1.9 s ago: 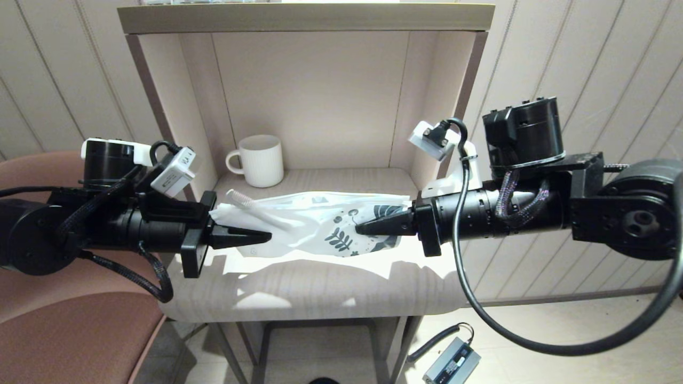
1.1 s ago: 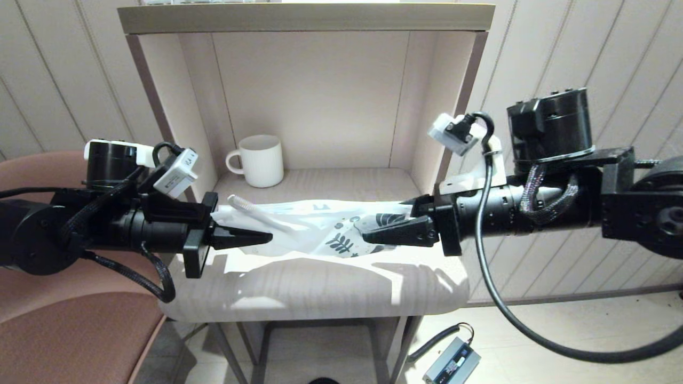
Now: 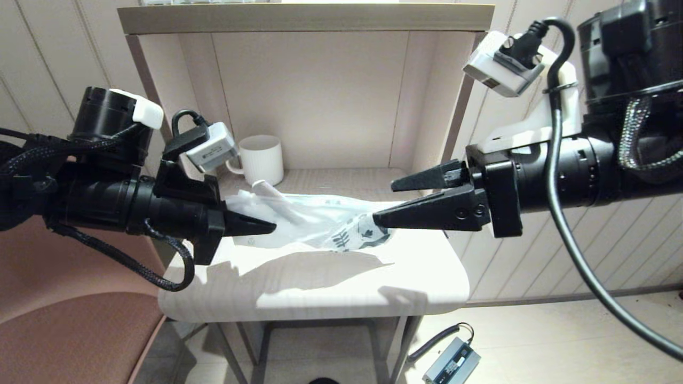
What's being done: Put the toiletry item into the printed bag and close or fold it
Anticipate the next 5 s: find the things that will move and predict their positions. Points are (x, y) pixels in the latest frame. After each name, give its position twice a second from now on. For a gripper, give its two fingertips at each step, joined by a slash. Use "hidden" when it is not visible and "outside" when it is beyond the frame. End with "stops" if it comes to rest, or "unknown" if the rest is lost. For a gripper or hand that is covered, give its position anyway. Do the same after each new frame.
white zip bag with blue leaf print: (315, 222) (315, 219) (315, 219) (317, 221) (318, 222) (321, 222) (323, 221) (324, 220) stops
slim white toiletry item: (284, 205) (292, 201) (294, 201) (295, 205) (296, 207) (297, 210) hidden hidden hidden hidden hidden
robot's left gripper: (273, 223)/(274, 224) (281, 222)/(281, 223) (282, 224)/(282, 225) (282, 226)/(283, 227) (283, 226)/(283, 227) (285, 227)/(285, 228) (287, 227)/(288, 228) (289, 229)/(289, 230) (286, 221)/(287, 222) stops
robot's right gripper: (373, 219)/(393, 186) (355, 212)/(379, 177) (286, 217)/(334, 181) (258, 198)/(317, 174) (262, 191)/(322, 168) (263, 186)/(323, 164) (257, 183)/(320, 161) (286, 166)/(319, 155) (302, 165)/(304, 165) (280, 196)/(283, 195) (287, 170)/(289, 169)

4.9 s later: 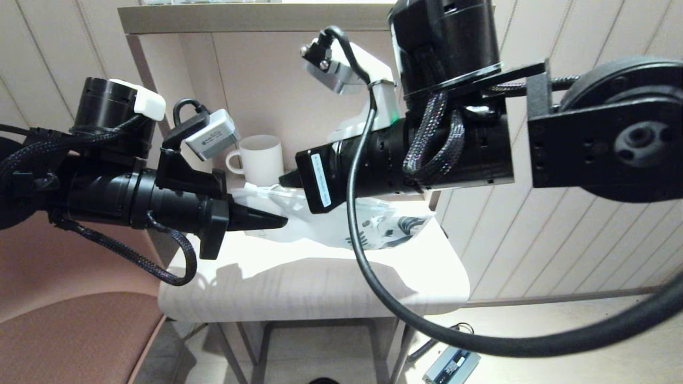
white zip bag with blue leaf print: (328, 218) (329, 217) (330, 217) (330, 217) (330, 217) (330, 217) (327, 208) (323, 196) (320, 185) (319, 180) (323, 179)
robot's left gripper: (286, 218)/(286, 219) (286, 219)/(287, 221) (287, 220)/(287, 221) (287, 220)/(287, 221) (287, 220)/(287, 221) (287, 221)/(287, 222) (287, 221)/(287, 222) (287, 222)/(287, 223) (279, 196)/(280, 197) (277, 176)/(278, 176) (289, 193)/(290, 194)
robot's right gripper: (280, 180)/(282, 179) (300, 178)/(302, 177) (301, 173)/(303, 172) (290, 191)/(292, 190) (277, 207)/(280, 206) (280, 186)/(283, 185) (278, 194)/(281, 193) (275, 190)/(277, 189) (330, 133)/(332, 132) (338, 138)/(340, 138) (332, 126)/(334, 126)

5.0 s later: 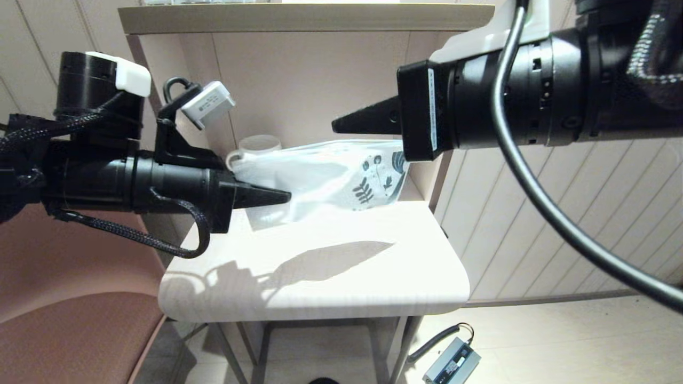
white zip bag with blue leaf print: (323, 179) (345, 198) (348, 202) (350, 206) (355, 212) (365, 225) (370, 235) (372, 243) (375, 251) stops
robot's left gripper: (289, 193)/(290, 194) (304, 210)/(305, 210) (306, 212)/(307, 213) (308, 215)/(309, 216) (312, 221)/(313, 222) (315, 224)/(316, 225) (324, 255)/(324, 256) (326, 260)/(326, 262) stops
robot's right gripper: (332, 126)/(334, 126) (320, 134)/(333, 130) (305, 144)/(307, 143) (294, 160)/(307, 154) (255, 183)/(301, 157) (240, 204)/(297, 166) (286, 236)/(320, 180) (281, 242)/(316, 180) (260, 251)/(298, 189) (255, 260)/(293, 197) (252, 261)/(290, 199)

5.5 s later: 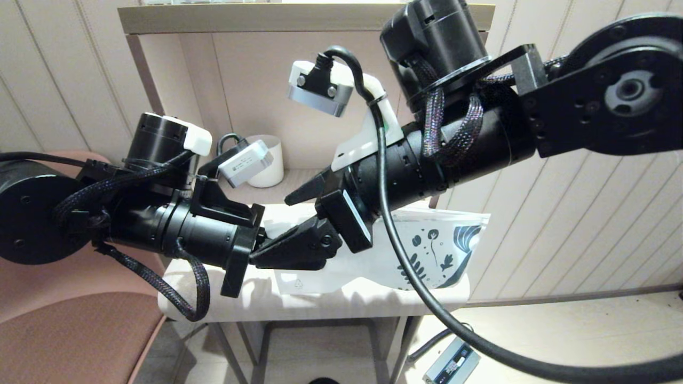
robot's right gripper: (245, 264)/(285, 201) (246, 264)/(286, 201) (259, 237)/(274, 214) (266, 230)/(269, 226) (276, 229)/(278, 226) (288, 224)/(290, 220) (313, 220)/(315, 217) (355, 215)/(356, 212) (400, 217)/(401, 214) (454, 216)/(454, 213) (484, 228)/(483, 226)

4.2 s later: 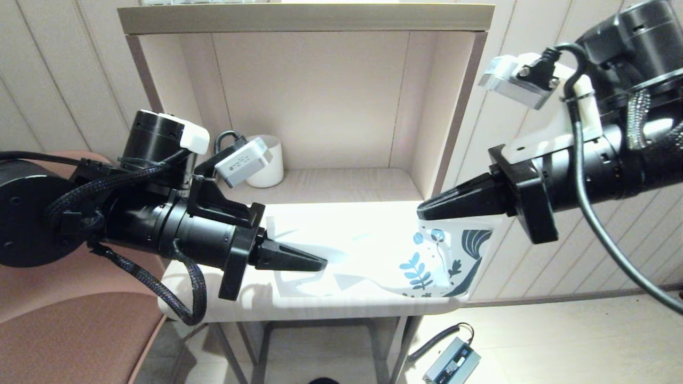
white zip bag with blue leaf print: (377, 257) (378, 258) (379, 259) (379, 260) (377, 258) (375, 257) (364, 245) (346, 225) (330, 205) (334, 195) (336, 204)
robot's left gripper: (324, 260)/(324, 261) (324, 260)/(324, 261) (324, 260)/(324, 262) (324, 260)/(324, 261) (323, 260)/(323, 261) (323, 261)/(323, 262) (313, 236)/(314, 237) (300, 220)/(301, 220) (302, 212)/(302, 213) (309, 199)/(312, 200) (296, 187)/(321, 195)
robot's right gripper: (423, 213)/(423, 210) (470, 223)/(470, 220) (484, 227)/(483, 224) (484, 227)/(484, 225) (482, 231)/(482, 228) (478, 240)/(475, 214) (514, 222)/(512, 187) (617, 223)/(613, 209) (646, 248)/(646, 247) (642, 256)/(641, 254) (637, 266)/(636, 264)

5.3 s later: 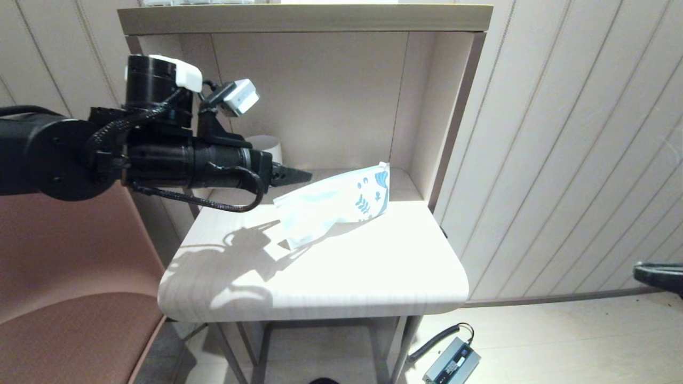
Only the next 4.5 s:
robot's left gripper: (279, 165)/(312, 174) (231, 176)/(253, 190) outside outside outside outside stops
robot's right gripper: (637, 271)/(636, 270) (663, 265)/(663, 263) outside outside outside outside outside outside outside outside

